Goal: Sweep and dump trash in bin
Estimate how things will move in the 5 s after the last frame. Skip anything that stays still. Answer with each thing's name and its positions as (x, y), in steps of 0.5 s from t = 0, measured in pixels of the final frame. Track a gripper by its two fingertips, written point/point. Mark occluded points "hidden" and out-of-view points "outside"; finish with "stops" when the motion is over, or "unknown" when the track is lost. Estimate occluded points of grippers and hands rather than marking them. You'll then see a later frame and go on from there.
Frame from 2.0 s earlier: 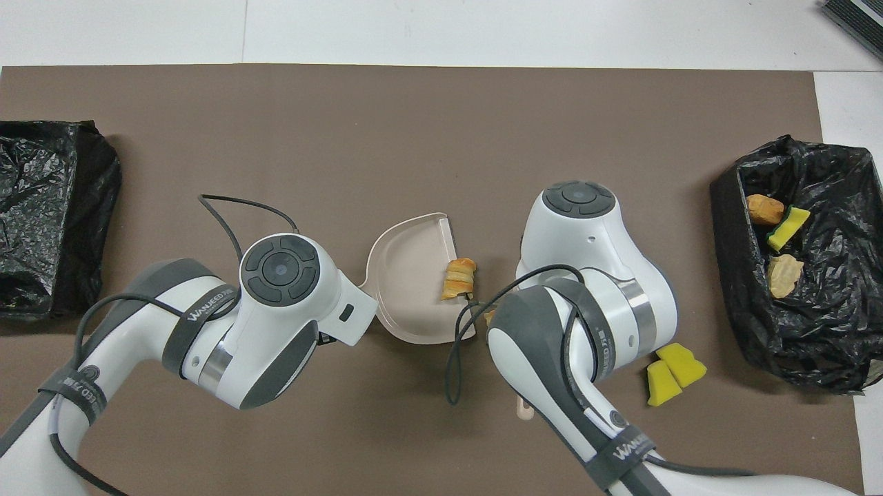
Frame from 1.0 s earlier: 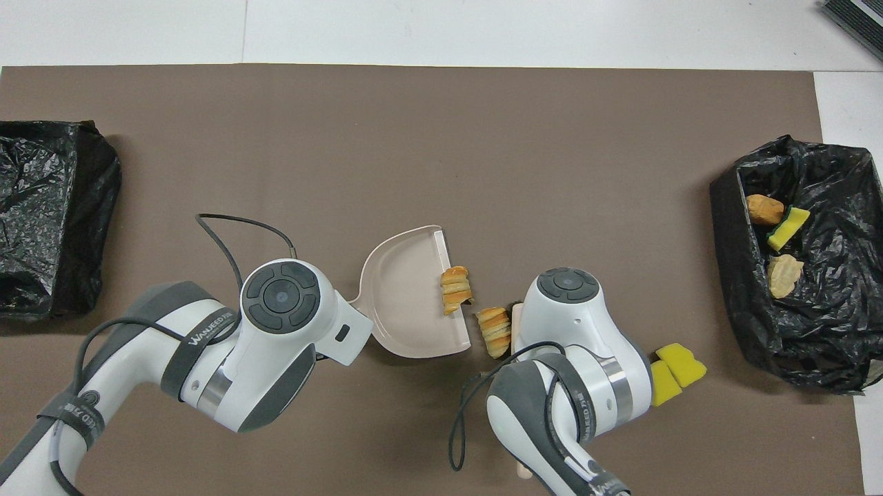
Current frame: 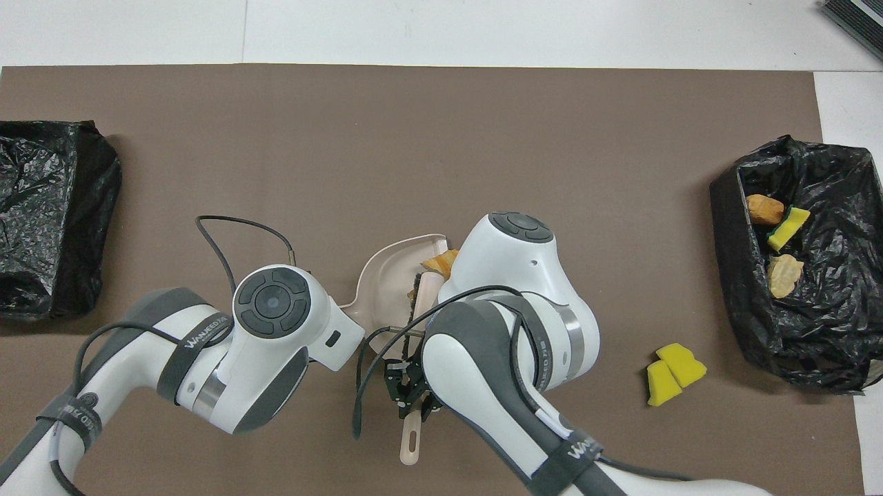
beige hand brush: (421, 368) (571, 369) (697, 377) (720, 413) (703, 424) (675, 421) (627, 393) (568, 365) (498, 350) (449, 346) (424, 347)
striped croissant piece: (447, 267) (447, 267) (447, 267) (447, 267) (447, 267) (447, 267) (447, 267) (447, 267) (442, 262) (430, 256) (420, 253)
striped croissant piece: (428, 313) (428, 313) (428, 313) (428, 313) (428, 313) (428, 313) (428, 313) (428, 313) (422, 309) (399, 304) (379, 300)
yellow sponge piece: (682, 364) (682, 364) (682, 364) (681, 363) (674, 361) (654, 352) (613, 329) (554, 303) (485, 290) (436, 288) (414, 286)
yellow sponge piece: (662, 384) (662, 384) (662, 384) (662, 384) (658, 383) (642, 374) (604, 354) (546, 328) (478, 314) (429, 312) (402, 310)
robot's right gripper: (453, 406)/(436, 404) (600, 395)/(583, 392) (717, 419)/(699, 418) (743, 471)/(724, 469) (727, 493)/(710, 486) (670, 469)/(655, 461) (612, 439)/(598, 432) (560, 405)/(546, 399) (498, 389)/(484, 385) (440, 387)/(425, 384) (414, 391)/(399, 388)

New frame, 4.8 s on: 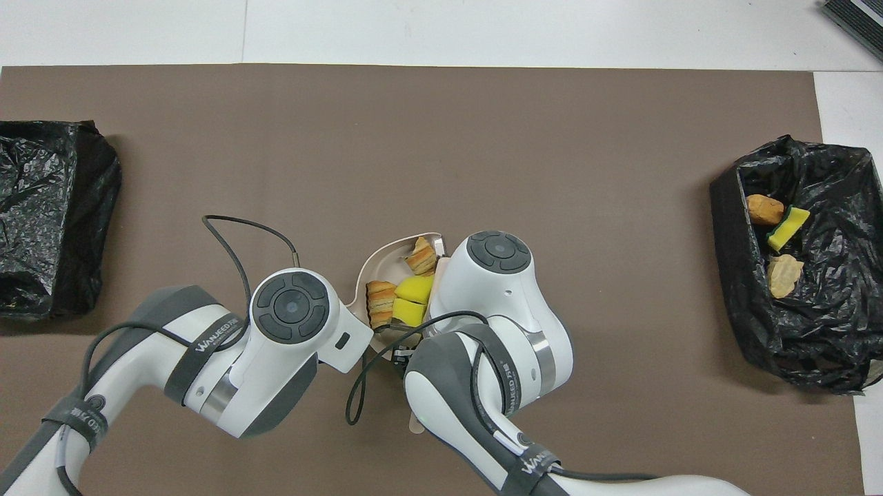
beige dustpan: (390, 302) (386, 294) (384, 286) (378, 277) (369, 272) (322, 243) (270, 217) (197, 199) (115, 188) (66, 191) (29, 193)
beige hand brush: (430, 344) (415, 350) (404, 351) (401, 354) (442, 351) (514, 339) (523, 345) (505, 357) hidden hidden hidden
striped croissant piece: (422, 255) (417, 251) (414, 245) (408, 238) (397, 234) (350, 203) (301, 176) (230, 159) (150, 149) (102, 152) (48, 154)
striped croissant piece: (381, 303) (377, 295) (380, 289) (374, 284) (364, 277) (315, 248) (265, 223) (194, 205) (112, 195) (62, 199) (13, 199)
yellow sponge piece: (417, 288) (411, 284) hidden (409, 279) (401, 280) (356, 254) (308, 228) (236, 210) (156, 199) (108, 203) (56, 205)
yellow sponge piece: (407, 311) (396, 307) hidden (393, 300) (384, 304) (338, 281) (288, 257) (216, 240) (136, 229) (87, 234) (33, 234)
robot's left gripper: (311, 319)/(308, 301) (304, 308)/(303, 290) (308, 303)/(307, 286) (298, 297)/(298, 279) (287, 293)/(286, 276) (240, 264)/(239, 245) (133, 229)/(132, 209) (44, 211)/(43, 191) (2, 208)/(2, 187) outside outside
robot's right gripper: (418, 389)/(403, 387) (409, 391)/(394, 388) (397, 393)/(381, 388) (390, 399)/(373, 392) (421, 416)/(403, 408) (542, 376)/(523, 371) (497, 406)/(480, 405) (454, 457)/(438, 457) (463, 481)/(447, 482) (468, 485)/(437, 487) (483, 441)/(425, 443)

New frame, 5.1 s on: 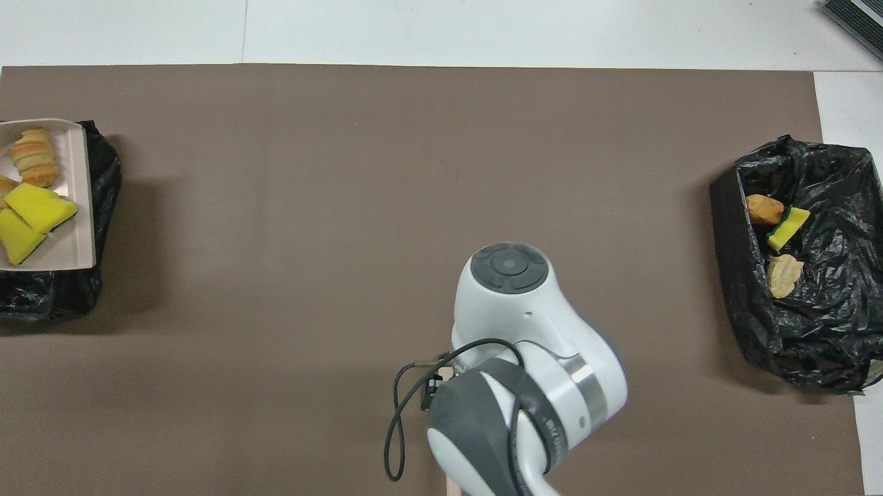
beige dustpan: (17, 197) (8, 215) (6, 231) hidden hidden hidden (127, 202) (241, 205) (321, 199) (390, 190) (417, 202)
striped croissant piece: (35, 157) (24, 176) (12, 192) (31, 172) (44, 165) (51, 164) (51, 164) hidden (51, 164) stops
striped croissant piece: (1, 201) hidden hidden hidden hidden (22, 209) (22, 209) hidden (22, 209) stops
yellow sponge piece: (41, 208) (26, 224) (9, 240) (12, 254) stops
yellow sponge piece: (18, 237) (4, 250) hidden hidden hidden hidden hidden hidden hidden hidden hidden
robot's left gripper: outside outside outside outside outside outside outside (160, 224)/(156, 204) (281, 255)/(268, 242) (369, 263)/(351, 257) (447, 290)/(430, 289)
robot's right gripper: (504, 414)/(444, 414) (605, 324)/(542, 317) (671, 294)/(607, 281) (703, 272)/(636, 258) (709, 269)/(642, 254) (721, 266)/(654, 251) (756, 251)/(684, 238) (801, 243)/(725, 225) stops

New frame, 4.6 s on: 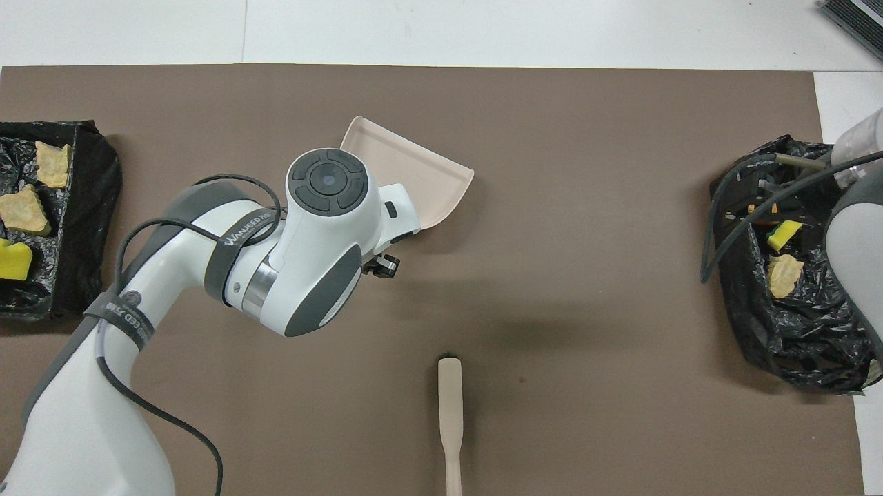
beige dustpan: (400, 189) (419, 204) (438, 220) stops
robot's left gripper: (380, 265)/(362, 260) (449, 291)/(432, 291) (446, 278)/(401, 280) (391, 242)/(332, 246) (274, 215)/(211, 211) (171, 218)/(102, 209) (140, 238)/(61, 225) (117, 237)/(36, 220) (107, 235)/(24, 218) stops

